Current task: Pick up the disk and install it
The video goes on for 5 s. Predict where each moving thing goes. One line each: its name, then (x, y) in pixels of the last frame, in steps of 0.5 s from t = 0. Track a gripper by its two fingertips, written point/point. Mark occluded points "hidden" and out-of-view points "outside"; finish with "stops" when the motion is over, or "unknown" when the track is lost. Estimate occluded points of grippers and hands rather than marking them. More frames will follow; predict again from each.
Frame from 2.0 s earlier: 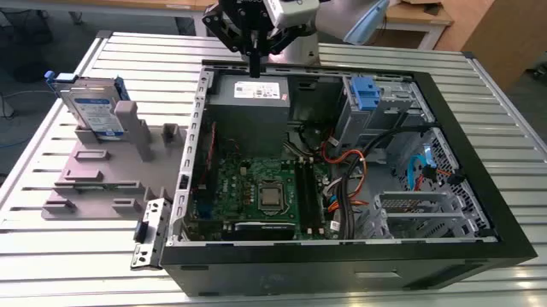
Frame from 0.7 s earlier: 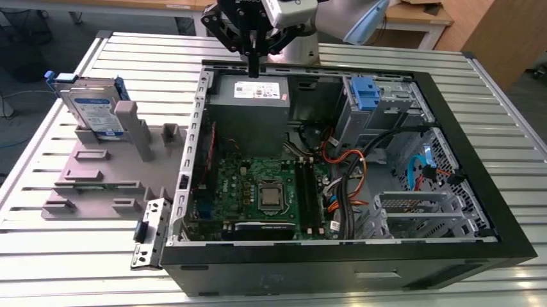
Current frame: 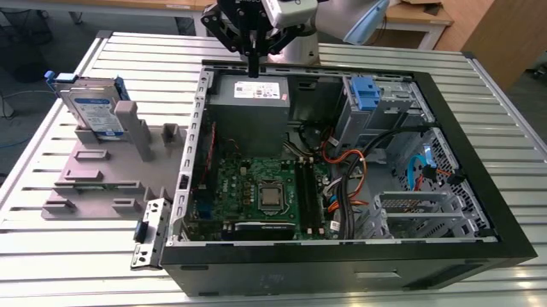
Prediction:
black robot gripper: (251, 76)/(256, 76) (249, 76)/(254, 76) (246, 76)/(251, 76) (245, 76)/(250, 76) (243, 76)/(248, 76) (241, 76)/(246, 76) (239, 76)/(244, 76) (236, 76)/(241, 76) (232, 76)/(238, 76) stops

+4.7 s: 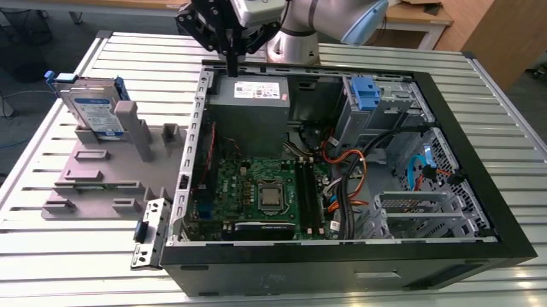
black robot gripper: (230, 76)/(235, 76) (229, 76)/(234, 76) (229, 76)/(234, 76) (228, 76)/(233, 76) (223, 75)/(228, 75) (218, 75)/(223, 75) (216, 75)/(221, 75) (214, 75)/(219, 75) stops

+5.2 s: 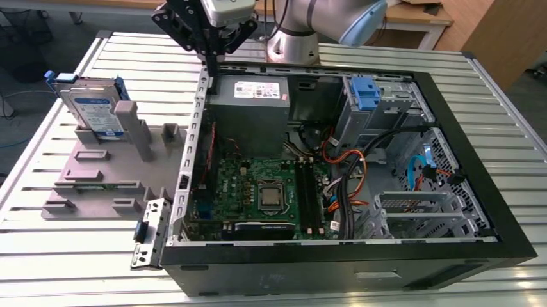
black robot gripper: (210, 75)/(215, 75) (209, 75)/(214, 75) (207, 75)/(212, 75) (204, 75)/(209, 75) (201, 75)/(206, 75) (198, 75)/(203, 75) (191, 75)/(197, 75) (184, 76)/(190, 76) (178, 76)/(183, 76) (172, 76)/(177, 76) (166, 77)/(171, 77)

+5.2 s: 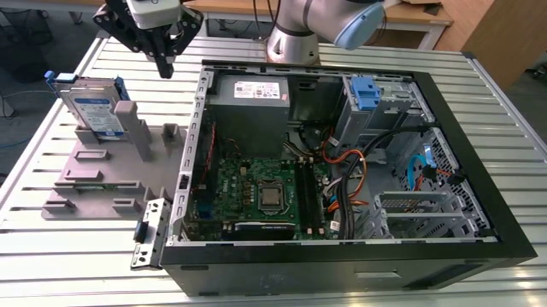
black robot gripper: (163, 77)/(168, 77) (161, 77)/(166, 77) (159, 77)/(164, 77) (156, 77)/(162, 77) (154, 78)/(159, 78) (151, 78)/(156, 78) (148, 78)/(153, 78) (147, 78)/(152, 78) (146, 78)/(151, 78) (145, 78)/(150, 78) (141, 79)/(146, 79)

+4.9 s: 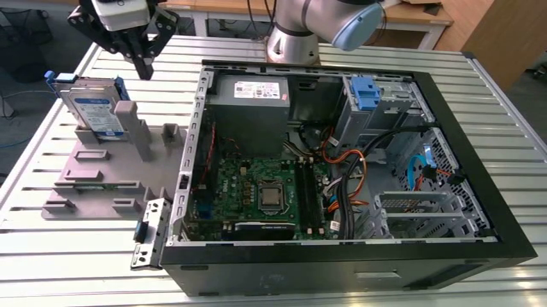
black robot gripper: (143, 78)/(148, 78) (134, 79)/(139, 79) (124, 80)/(129, 80) (114, 81)/(119, 81) (106, 82)/(111, 82) (99, 83)/(104, 83) (95, 84)/(100, 84) stops

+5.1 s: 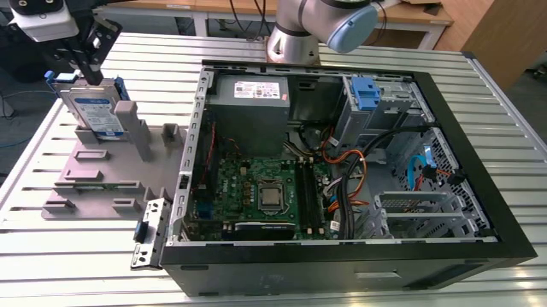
black robot gripper: (91, 84)/(97, 84) (93, 82)/(98, 82) (93, 80)/(98, 80) (92, 77)/(97, 77) (88, 74)/(93, 74) (84, 72)/(89, 72) (81, 71)/(86, 71) (77, 71)/(83, 71) (74, 70)/(79, 70) stops

